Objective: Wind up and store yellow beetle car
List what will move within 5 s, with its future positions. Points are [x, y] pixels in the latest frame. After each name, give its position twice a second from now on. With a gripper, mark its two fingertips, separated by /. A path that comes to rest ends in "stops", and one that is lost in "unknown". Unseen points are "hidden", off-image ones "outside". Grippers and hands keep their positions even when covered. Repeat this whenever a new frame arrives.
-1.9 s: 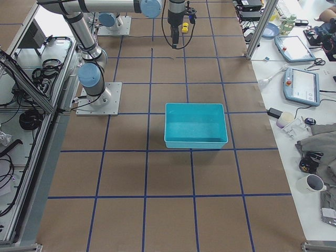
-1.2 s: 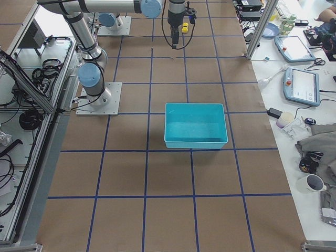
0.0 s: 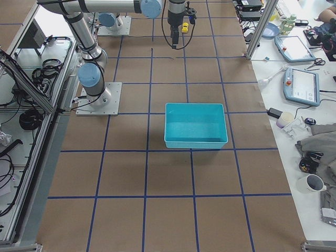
robot's left gripper: outside outside outside outside [185, 5]/[175, 7] [188, 15]/[177, 15] [190, 21]/[179, 20] [191, 23]/[181, 22] [191, 26]/[181, 25] [189, 27]/[182, 27] [188, 28]/[183, 28]

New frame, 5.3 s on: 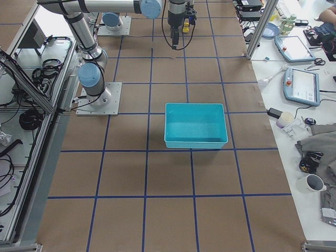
yellow beetle toy car: [185, 27] [185, 25] [185, 22] [185, 19] [185, 20] [185, 22] [185, 39] [186, 64] [188, 88] [188, 102] [188, 102]
robot's left gripper: [188, 28]/[183, 27] [188, 25]/[183, 25] [187, 22]/[183, 22] [187, 19]/[182, 19] [186, 19]/[182, 19] [189, 17]/[181, 17] [192, 16]/[183, 16] [197, 10]/[188, 12] [196, 3]/[190, 8] outside outside
robot's right gripper: [173, 39]/[174, 49] [173, 39]/[174, 49] [173, 39]/[174, 49] [172, 39]/[173, 49] [172, 39]/[173, 49] [172, 39]/[173, 49] [172, 39]/[173, 49] [172, 39]/[173, 49] [172, 39]/[173, 50] [178, 43]/[182, 53] [183, 61]/[194, 69]

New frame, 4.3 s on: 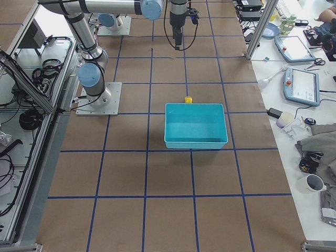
yellow beetle toy car: [188, 102] [188, 102] [188, 102] [188, 102] [188, 102] [188, 102] [189, 100] [191, 96] [201, 84] [199, 98] [193, 117]
robot's left gripper: outside/[190, 3] outside outside stops
robot's right gripper: [175, 40]/[177, 50] [181, 53]/[189, 62] [188, 74]/[201, 80] [190, 90]/[204, 93] [186, 96]/[200, 99] [181, 99]/[194, 102] [182, 101]/[190, 103] [186, 93]/[193, 95] [196, 78]/[204, 79] [195, 95]/[204, 97] [188, 117]/[196, 120]

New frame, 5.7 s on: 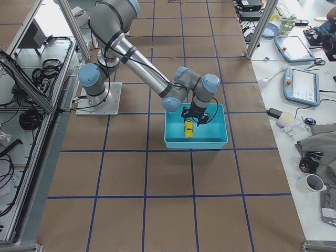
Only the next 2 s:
robot's right gripper: [185, 122]/[196, 125] [185, 107]/[201, 113] [179, 77]/[187, 89] [181, 51]/[181, 63] [179, 40]/[177, 50]

